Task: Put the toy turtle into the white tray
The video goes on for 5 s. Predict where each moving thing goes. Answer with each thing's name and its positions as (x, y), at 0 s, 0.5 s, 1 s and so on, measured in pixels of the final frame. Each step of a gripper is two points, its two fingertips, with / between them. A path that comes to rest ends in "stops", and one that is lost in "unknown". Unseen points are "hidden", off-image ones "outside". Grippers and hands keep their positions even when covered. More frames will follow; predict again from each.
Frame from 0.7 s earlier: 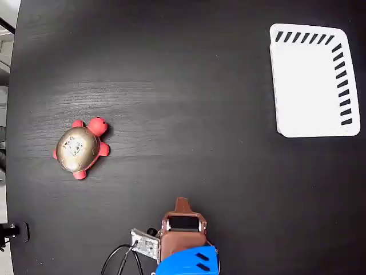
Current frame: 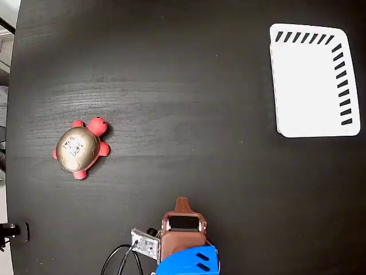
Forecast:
red toy turtle with gold shell: (81, 147) (81, 147) (81, 147) (81, 147) (81, 147) (81, 147) (81, 147) (81, 147) (80, 147) (80, 147) (104, 146)
brown gripper on blue arm: (182, 198)/(182, 202) (179, 197)/(179, 200) (168, 194)/(168, 198) (135, 189)/(137, 194) (100, 179)/(106, 189) (74, 159)/(93, 184) (67, 142)/(93, 175) (66, 135)/(93, 169) (66, 132)/(93, 166) (67, 131)/(89, 164) (91, 131)/(112, 165)

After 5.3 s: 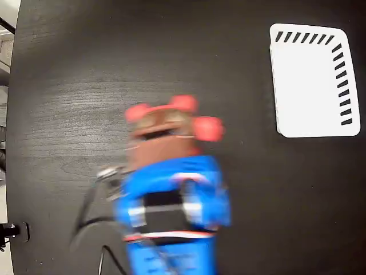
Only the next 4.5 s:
red toy turtle with gold shell: (170, 129) (285, 104) (323, 80) (313, 83) (310, 84) stops
brown gripper on blue arm: (160, 112)/(169, 154) (295, 87)/(270, 121) (337, 63)/(308, 95) (326, 66)/(299, 98) (325, 62)/(294, 100) (326, 62)/(291, 107) (299, 53)/(273, 97) (215, 100)/(206, 125) (189, 145)/(187, 154) (183, 176)/(182, 180)

